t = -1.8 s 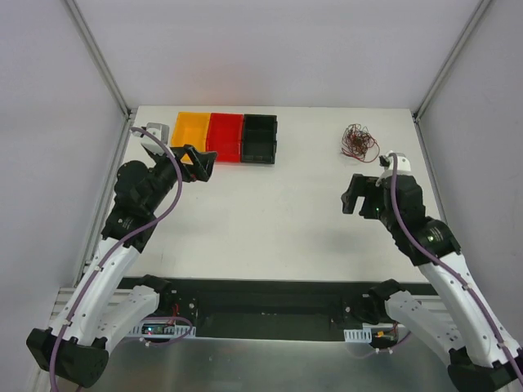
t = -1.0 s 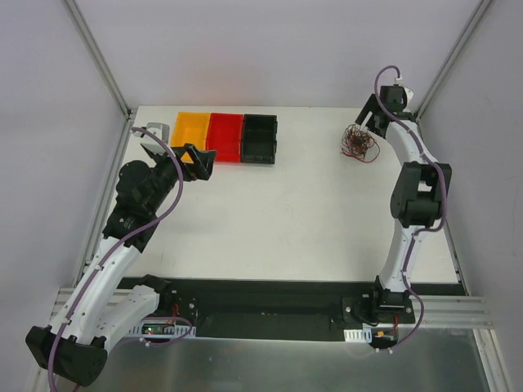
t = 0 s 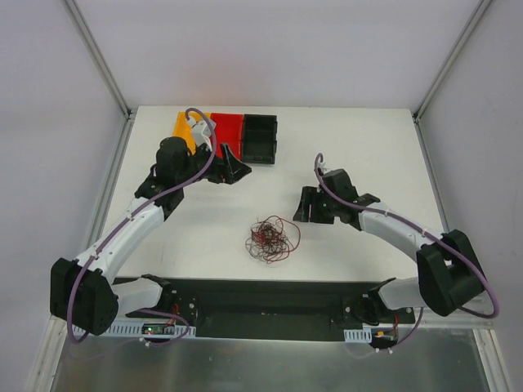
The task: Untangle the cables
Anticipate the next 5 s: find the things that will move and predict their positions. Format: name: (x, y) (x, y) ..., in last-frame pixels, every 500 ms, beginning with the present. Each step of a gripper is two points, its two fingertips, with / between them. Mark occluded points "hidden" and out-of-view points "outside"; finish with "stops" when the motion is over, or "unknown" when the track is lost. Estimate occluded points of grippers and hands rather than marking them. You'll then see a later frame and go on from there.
thick red cable: (275, 238) (273, 238) (273, 238) (274, 238) (311, 193) (346, 150) (359, 164) (336, 194) (315, 215) (324, 222) (317, 222)
thin red wire: (268, 238) (267, 238) (266, 240) (266, 242) (270, 232) (264, 224) (263, 211) (266, 205) (269, 205) stops
tangle of dark wires: (267, 240) (267, 241) (266, 243) (266, 245) (268, 236) (260, 228) (259, 216) (261, 209) stops
robot's left gripper: (235, 164)/(251, 167) (249, 192)/(264, 193) (252, 207)/(266, 207) (260, 228)/(275, 230) (254, 227)/(269, 230) (245, 221)/(262, 225) (201, 191)/(217, 189) (198, 182)/(221, 180) (250, 212)/(271, 216) stops
robot's right gripper: (294, 218)/(309, 219) (294, 226)/(308, 226) (284, 229)/(294, 227) (302, 223)/(302, 223) (363, 119)/(363, 119) (446, 52)/(446, 52) (488, 74)/(488, 74) (396, 142)/(396, 142) (376, 224)/(377, 224) (312, 210)/(332, 211) (294, 212)/(309, 209)

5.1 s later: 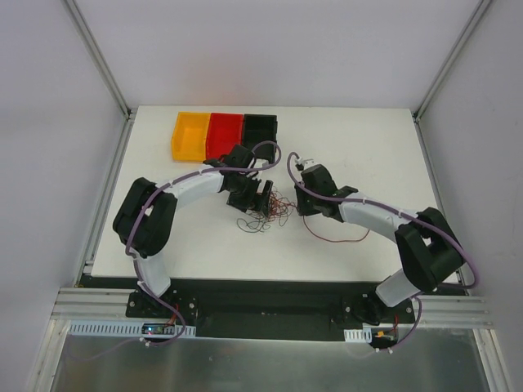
thick red cable: (315, 221) (302, 193) (339, 193) (354, 199) (364, 213) (342, 229) (319, 237) (319, 237) (313, 238) (307, 239) (305, 240)
thin red wire: (270, 206) (264, 206) (254, 199) (246, 194) stops
tangle of dark wires: (262, 211) (254, 212) (245, 206) (238, 201) stops
robot's left gripper: (247, 210)/(268, 216) (233, 206)/(257, 213) (217, 203)/(242, 208) (207, 188)/(235, 193) (223, 179)/(248, 189) (227, 177)/(251, 189) (233, 182)/(256, 194) (236, 185)/(258, 197) (236, 185)/(258, 197) (239, 188)/(260, 198) (262, 219)/(273, 223)
robot's right gripper: (299, 208)/(303, 207) (307, 187)/(307, 187) (397, 115)/(397, 115) (350, 164)/(350, 164) (351, 196)/(351, 196) (311, 211)/(313, 211) (300, 212)/(323, 208) (303, 222)/(325, 221) (288, 235)/(308, 231) (287, 241)/(310, 234) (289, 237)/(309, 232)

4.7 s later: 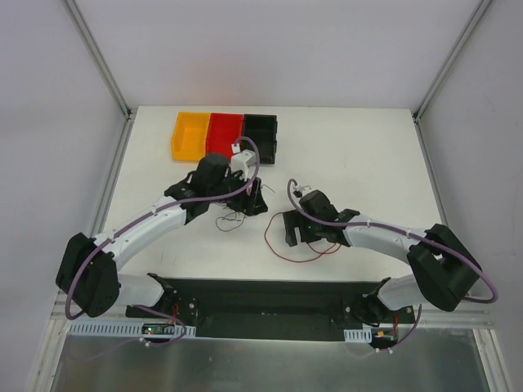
thick red cable: (305, 240) (304, 240) (304, 240) (302, 240) (296, 240) (290, 237) (302, 240) (305, 231) (305, 218) (304, 212) (297, 220)
robot's left gripper: (253, 200)/(268, 208) (258, 230)/(269, 230) (263, 241)/(274, 236) (268, 243)/(275, 239) (270, 242)/(274, 240) (271, 240)/(275, 238) (258, 225)/(271, 223) (256, 216)/(271, 222) (288, 212)/(300, 222) (295, 214)/(308, 224) (293, 224)/(294, 225)
robot's right gripper: (287, 240)/(309, 234) (292, 236)/(310, 233) (282, 237)/(301, 232) (273, 246)/(291, 237) (271, 253)/(285, 243) (272, 252)/(274, 250) (283, 247)/(283, 247) (290, 211)/(290, 211) (298, 197)/(298, 197) (304, 191)/(304, 191) (305, 198)/(309, 206)

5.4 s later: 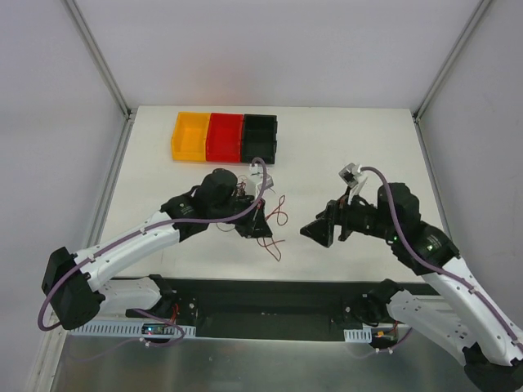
thick red cable: (274, 228) (277, 249) (275, 252) (272, 250) (265, 232) (263, 181) (262, 141) (258, 153) (260, 136) (262, 115) (262, 122)
robot's left gripper: (273, 233)/(273, 234) (272, 254)/(273, 254) (271, 247)/(271, 247) (270, 246)/(270, 246) (252, 215)/(263, 224) (173, 144)/(208, 150) (171, 161)/(206, 165) (169, 160)/(203, 163) (171, 160)/(204, 163) stops
robot's right gripper: (301, 229)/(316, 216) (282, 235)/(287, 217) (273, 239)/(279, 225) (271, 232)/(276, 222) (268, 211)/(268, 211) (287, 137)/(287, 137) (277, 122)/(277, 122) (262, 129)/(262, 129) (268, 115)/(268, 115) (270, 96)/(270, 96) (270, 133)/(270, 133)

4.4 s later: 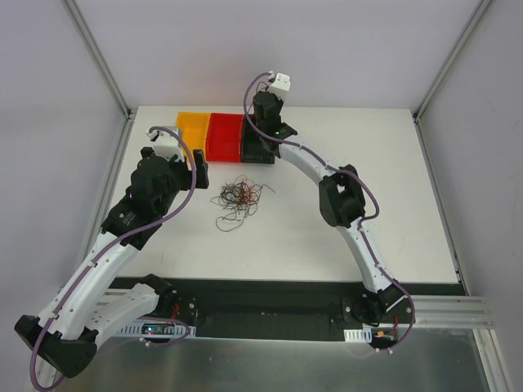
thick red cable: (261, 114) (262, 121) (262, 128) (262, 129) (262, 130) (261, 132) (261, 132) (261, 133) (261, 137) stops
robot's left gripper: (173, 161)/(206, 164) (174, 161)/(207, 165) (174, 161)/(207, 165) (176, 162)/(209, 165) (176, 162)/(209, 165) (176, 162)/(209, 165) (176, 162)/(209, 165) (177, 162)/(210, 166) (180, 162)/(212, 166) (185, 167)/(217, 171) (196, 172)/(226, 176)
robot's right gripper: (270, 99)/(270, 99) (269, 130)/(269, 130) (273, 133)/(273, 133) (269, 130)/(269, 130) (261, 128)/(267, 127) (256, 127)/(275, 125) (254, 112)/(276, 112) (261, 119)/(264, 119) (258, 128)/(268, 129) (263, 128)/(285, 129) (252, 193)/(262, 192)

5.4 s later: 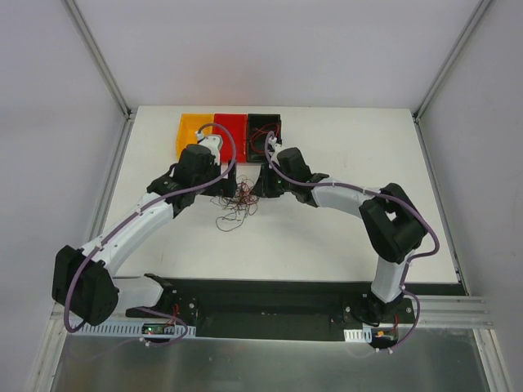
thin red wire: (246, 194) (253, 211) (255, 203) (280, 176) (311, 132) (316, 142) (306, 147) (329, 132) (401, 113) (323, 171) (282, 207)
tangle of dark wires: (238, 201) (237, 215) (238, 223) (243, 211) (238, 207) (241, 211) (241, 213) (198, 215) (185, 214) stops
robot's left gripper: (208, 181)/(236, 186) (228, 198)/(253, 201) (231, 206)/(245, 207) (218, 191)/(232, 193) (205, 189)/(219, 190) (183, 184)/(201, 185) (235, 192)/(260, 199) (173, 211)/(201, 208) (156, 214)/(183, 207) (163, 180)/(190, 172) (208, 155)/(233, 153)
robot's right gripper: (252, 192)/(254, 192) (253, 207)/(253, 207) (272, 186)/(272, 186) (323, 142)/(323, 142) (352, 78)/(352, 78) (364, 75)/(364, 75) (343, 88)/(343, 88) (406, 77)/(406, 77) (440, 76)/(440, 76) (351, 139)/(351, 139) (288, 213)/(288, 213)

